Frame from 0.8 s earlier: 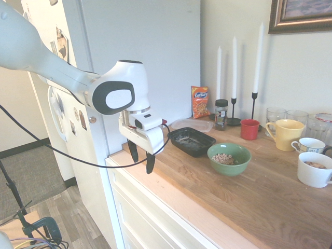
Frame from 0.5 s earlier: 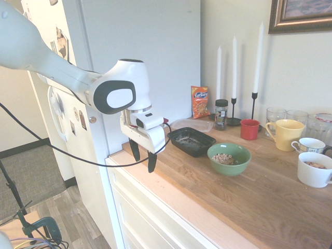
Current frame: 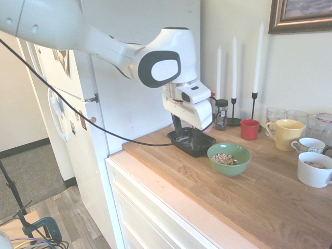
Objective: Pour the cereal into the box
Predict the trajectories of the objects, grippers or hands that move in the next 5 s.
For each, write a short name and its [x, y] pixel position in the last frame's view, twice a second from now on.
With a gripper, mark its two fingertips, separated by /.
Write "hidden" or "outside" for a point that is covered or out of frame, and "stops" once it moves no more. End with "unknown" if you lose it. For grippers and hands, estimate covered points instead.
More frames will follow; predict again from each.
green bowl: [229, 159] [229, 159] [229, 159] [229, 160] [227, 157] [222, 148] [217, 139] [203, 129] [196, 124] [208, 120] [209, 117]
gripper: [200, 147]/[186, 136] [240, 169]/[226, 154] [246, 186]/[232, 170] [244, 185]/[232, 171] [240, 180]/[234, 173] [238, 173]/[236, 171] [233, 155]/[232, 155] [221, 130]/[221, 130] [210, 122]/[209, 122] [221, 113]/[221, 114] [219, 104]/[219, 105]

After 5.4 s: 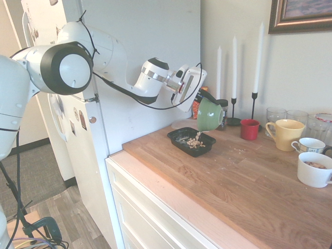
green bowl: [210, 115] [212, 113] [211, 107] [206, 108] [201, 113] [206, 112] [220, 124] [229, 140] [233, 153] [237, 166] [240, 168]
gripper: [217, 103]/[217, 104] [218, 100]/[218, 100] [216, 91]/[215, 92] [209, 93]/[209, 94] [204, 96]/[204, 97] [213, 98]/[212, 99] [238, 121]/[237, 121] [242, 148]/[242, 147] [239, 166]/[239, 165] [246, 183]/[245, 182] [250, 185]/[250, 184]

